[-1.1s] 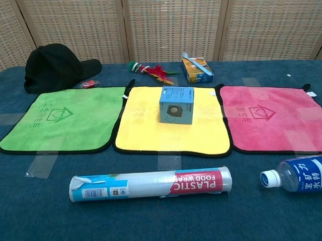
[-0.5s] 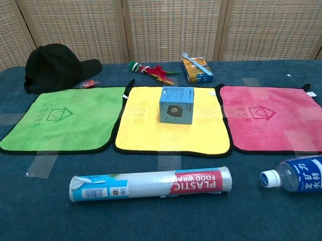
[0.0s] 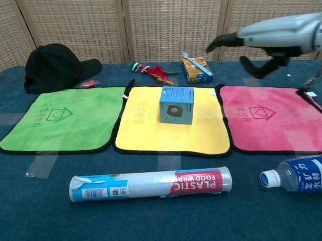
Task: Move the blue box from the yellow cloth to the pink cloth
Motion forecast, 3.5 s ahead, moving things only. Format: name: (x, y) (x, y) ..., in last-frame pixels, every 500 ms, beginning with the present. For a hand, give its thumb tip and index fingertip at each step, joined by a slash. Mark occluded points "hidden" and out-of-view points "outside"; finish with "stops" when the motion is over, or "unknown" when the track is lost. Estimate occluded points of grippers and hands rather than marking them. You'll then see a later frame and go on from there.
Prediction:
blue box: (177, 105) (177, 105) (181, 105) (202, 104) (241, 106) (267, 110) (278, 111) (280, 111)
five-fingered robot hand: (242, 59)/(207, 51) (166, 86)/(143, 85) (160, 104)/(145, 107) (192, 103)/(184, 109) (231, 105)/(223, 111) (254, 111)/(247, 116) (264, 113)/(256, 115) (276, 104)/(242, 82)

